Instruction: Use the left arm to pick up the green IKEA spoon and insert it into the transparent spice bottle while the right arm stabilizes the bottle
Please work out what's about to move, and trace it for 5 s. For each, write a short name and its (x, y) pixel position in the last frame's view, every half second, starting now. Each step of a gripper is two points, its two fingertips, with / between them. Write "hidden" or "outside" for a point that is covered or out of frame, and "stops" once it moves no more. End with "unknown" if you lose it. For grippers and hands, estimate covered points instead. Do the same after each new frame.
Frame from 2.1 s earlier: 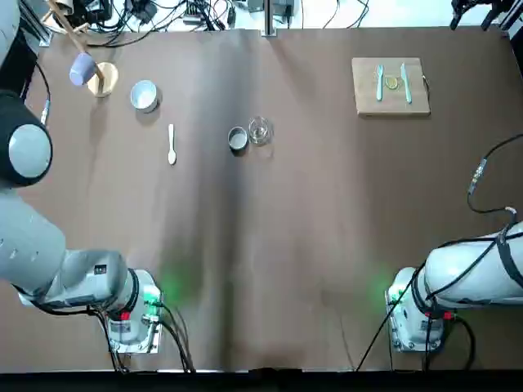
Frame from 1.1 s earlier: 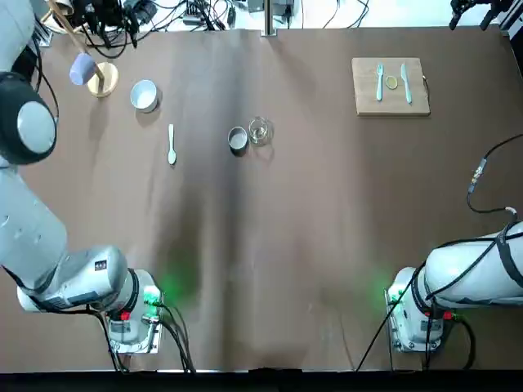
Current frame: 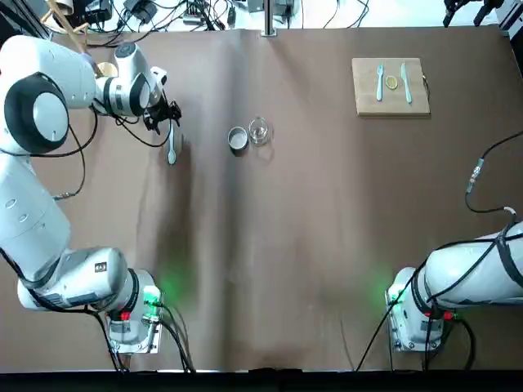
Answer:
light green plastic spoon: (172, 145) (172, 145) (171, 143) (169, 142) (169, 127) (173, 112) (175, 103) (176, 97) (177, 91) (182, 88) (188, 84)
left gripper: (159, 134)/(179, 126) (161, 141)/(179, 135) (164, 139)/(176, 134) (166, 133)/(172, 131) (166, 117)/(171, 115) (170, 102)/(176, 100) (173, 94)/(178, 92) (174, 88)/(180, 87) (176, 82)/(181, 82) (183, 81)/(188, 79) (192, 78)/(196, 75)
right gripper: (445, 26)/(476, 25) (445, 26)/(476, 25) (445, 26)/(476, 25) (445, 26)/(476, 25) (445, 26)/(476, 25) (445, 26)/(476, 25) (421, 38)/(450, 36) (386, 57)/(412, 52) (351, 76)/(374, 69) (344, 84)/(357, 77) (334, 88)/(338, 87)

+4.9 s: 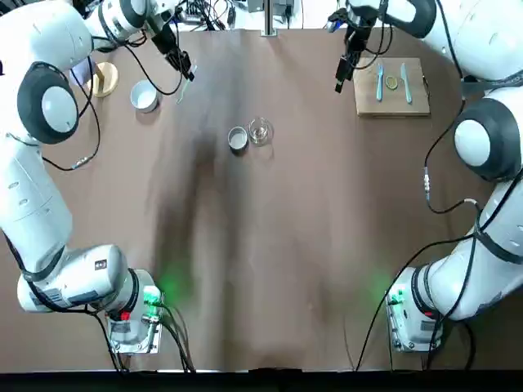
light green plastic spoon: (186, 85) (202, 77) (217, 69) (231, 69) (241, 77) (251, 85) (256, 97) (255, 108) (255, 117) (256, 121) (255, 124)
left gripper: (190, 79)/(194, 77) (205, 69)/(208, 65) (218, 62)/(220, 57) (230, 65)/(232, 59) (240, 74)/(241, 68) (249, 82)/(251, 77) (253, 95)/(255, 89) (253, 104)/(254, 99) (253, 111)/(254, 105) (254, 115)/(256, 109) (253, 121)/(256, 106)
right gripper: (337, 91)/(342, 84) (313, 82)/(319, 101) (293, 96)/(300, 116) (283, 110)/(286, 132) (278, 114)/(280, 136) (273, 118)/(273, 140) (268, 122)/(267, 144) (266, 123)/(263, 145) stops

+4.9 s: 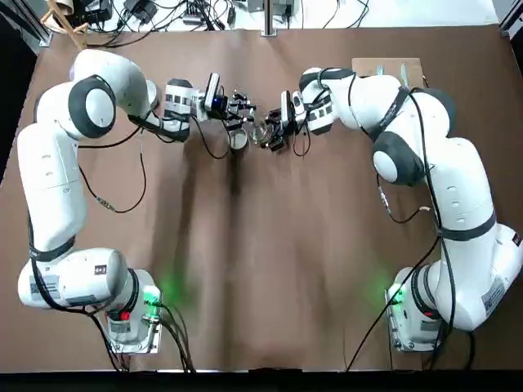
left gripper: (253, 120)/(257, 108) (247, 113)/(253, 88) (237, 89)/(244, 65) (220, 63)/(227, 46) (198, 44)/(203, 33) (173, 38)/(183, 29) (147, 33)/(162, 24) (131, 29)/(148, 21) (134, 31)/(150, 20) (126, 28)/(145, 18) (103, 25)/(127, 19)
right gripper: (263, 123)/(260, 145) (263, 123)/(260, 145) (263, 123)/(260, 145) (264, 122)/(261, 145) (271, 116)/(270, 139) (291, 101)/(290, 120) (312, 86)/(311, 100) (338, 69)/(335, 77) (358, 40)/(355, 47) (368, 23)/(381, 24) (377, 12)/(399, 10)

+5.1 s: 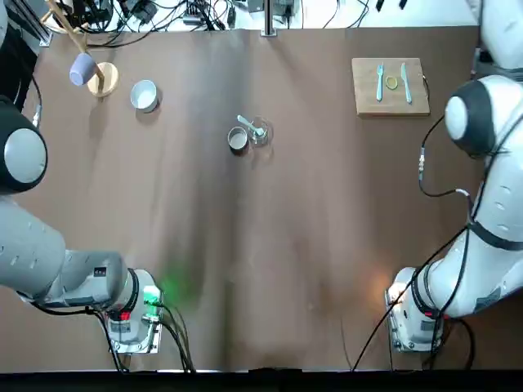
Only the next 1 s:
left gripper: (100, 24)/(124, 20) (89, 27)/(117, 21) (84, 27)/(111, 21)
right gripper: (378, 11)/(401, 8) (433, 6)/(463, 6) (439, 12)/(470, 11)

